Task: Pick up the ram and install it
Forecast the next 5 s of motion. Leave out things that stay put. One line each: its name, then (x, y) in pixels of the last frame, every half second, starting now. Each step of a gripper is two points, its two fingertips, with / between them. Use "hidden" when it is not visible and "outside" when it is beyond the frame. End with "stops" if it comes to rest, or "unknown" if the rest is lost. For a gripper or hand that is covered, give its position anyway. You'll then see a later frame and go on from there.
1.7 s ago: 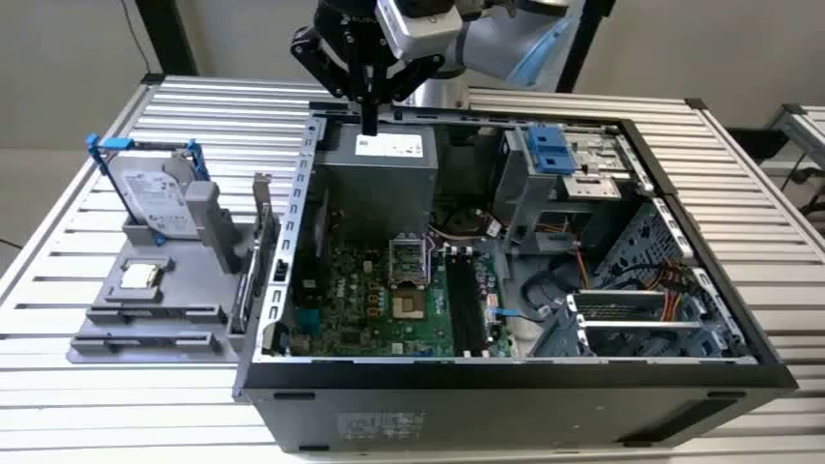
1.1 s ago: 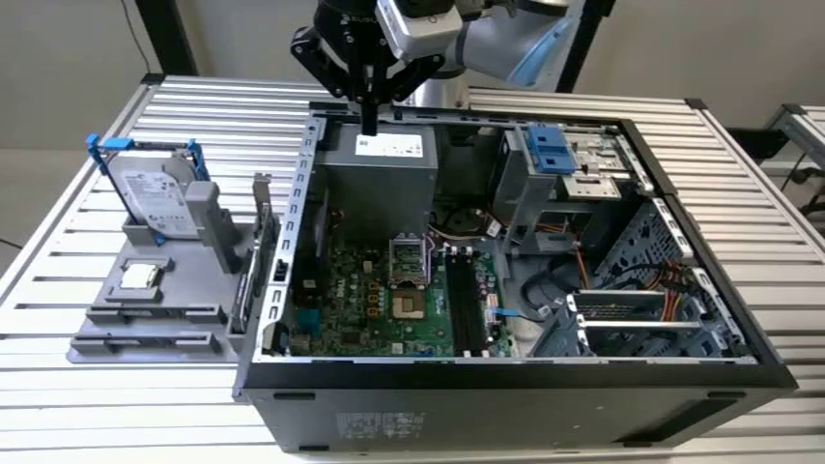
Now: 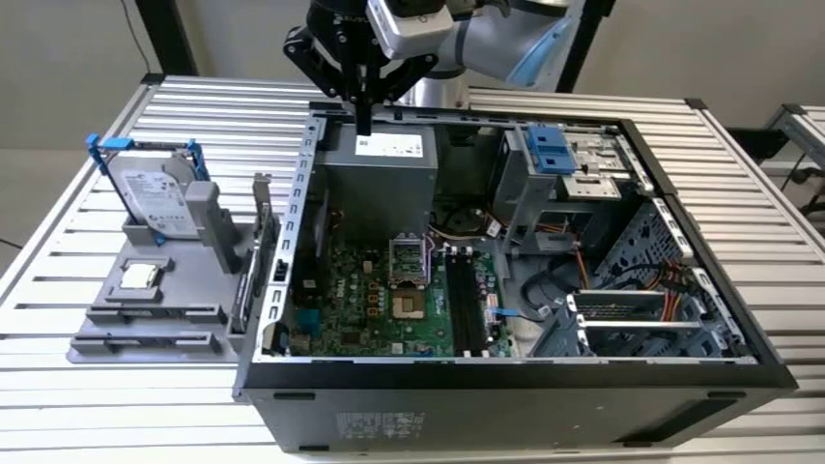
gripper: (365, 129)/(365, 129) (361, 129)/(361, 129) (358, 129)/(358, 129) (355, 129)/(355, 129) (352, 129)/(352, 129) (351, 129)/(351, 129) (350, 129)/(350, 129) (350, 129)/(350, 129) (346, 129)/(346, 129) (342, 128)/(342, 128) (337, 128)/(337, 128)

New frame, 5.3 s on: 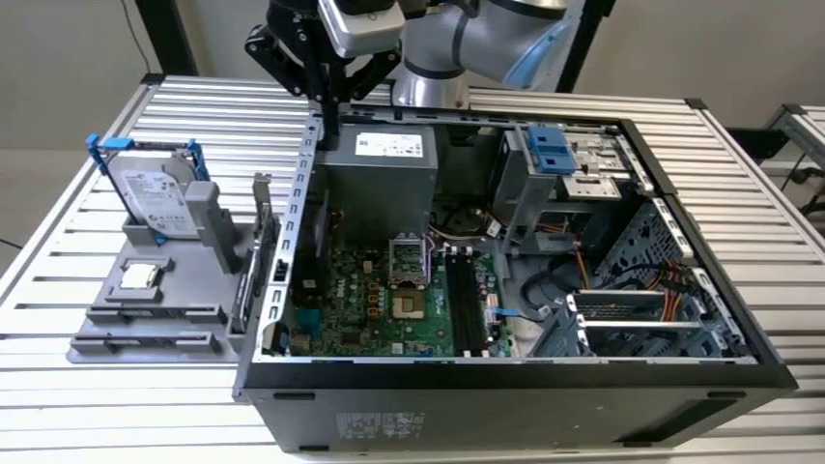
gripper: (335, 128)/(335, 128) (331, 128)/(331, 128) (327, 128)/(327, 128) (323, 128)/(323, 128) (319, 128)/(319, 128) (316, 127)/(316, 127) (312, 127)/(312, 127) (308, 127)/(308, 127) stops

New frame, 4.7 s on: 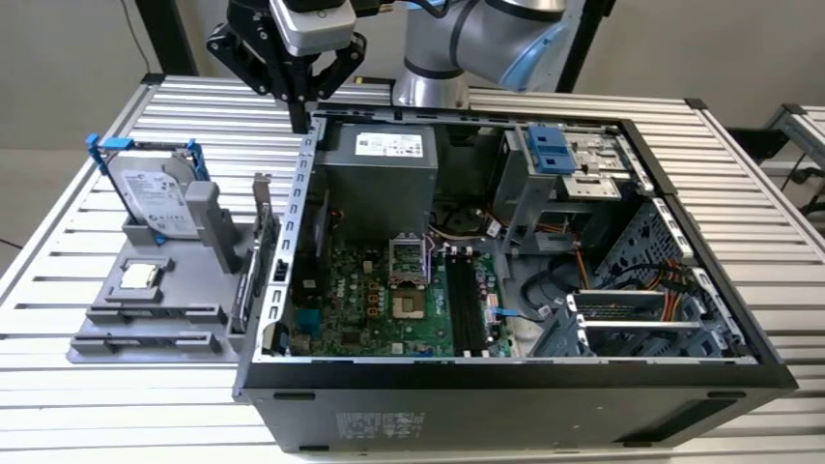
gripper: (305, 127)/(305, 127) (305, 127)/(305, 127) (302, 127)/(302, 127) (296, 127)/(296, 127) (290, 127)/(290, 127) (283, 126)/(283, 126) (280, 126)/(280, 126) stops

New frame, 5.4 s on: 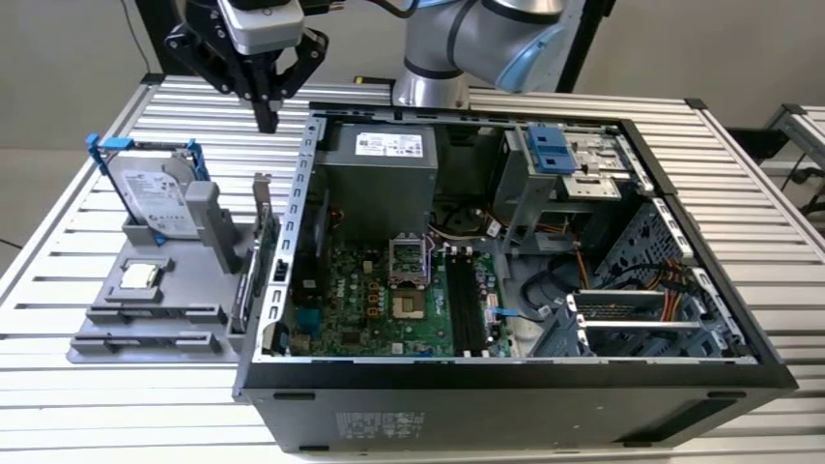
gripper: (272, 126)/(272, 126) (270, 126)/(270, 126) (267, 126)/(267, 126) (263, 126)/(263, 126) (258, 126)/(258, 126) (254, 126)/(254, 126) (252, 125)/(252, 125) (250, 125)/(250, 125) stops

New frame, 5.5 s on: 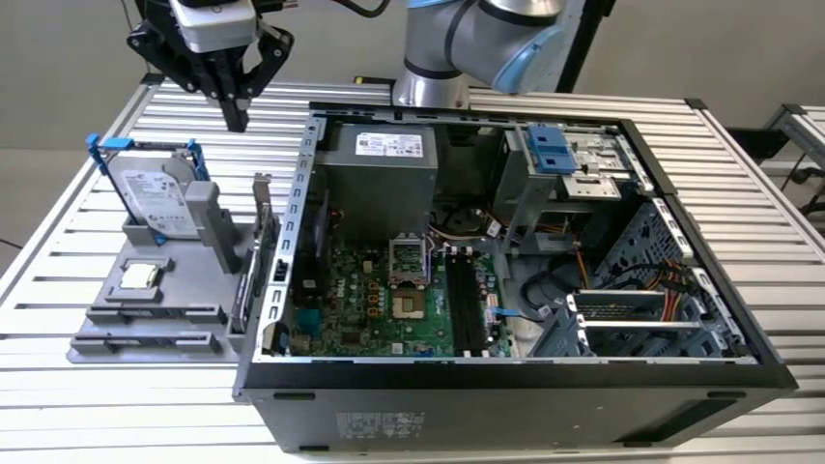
gripper: (242, 125)/(242, 125) (235, 125)/(235, 125) (230, 125)/(230, 125) (225, 124)/(225, 124) (219, 124)/(219, 124) (213, 124)/(213, 124) (207, 124)/(207, 124) (203, 124)/(203, 124) (198, 123)/(198, 123) stops

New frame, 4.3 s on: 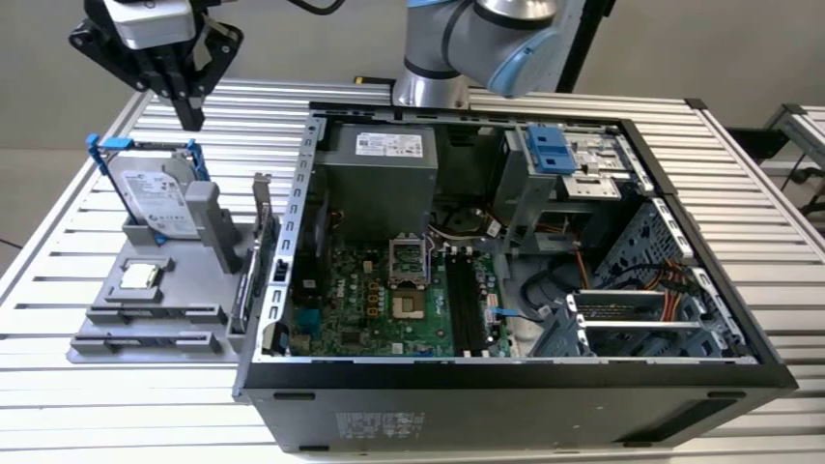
gripper: (197, 123)/(197, 123) (195, 123)/(195, 123) (194, 123)/(194, 123) (192, 123)/(192, 123) (190, 122)/(190, 122) (187, 122)/(187, 122) (181, 122)/(181, 122) (175, 122)/(175, 122) (165, 121)/(165, 121) (154, 121)/(154, 121) (143, 121)/(143, 121)

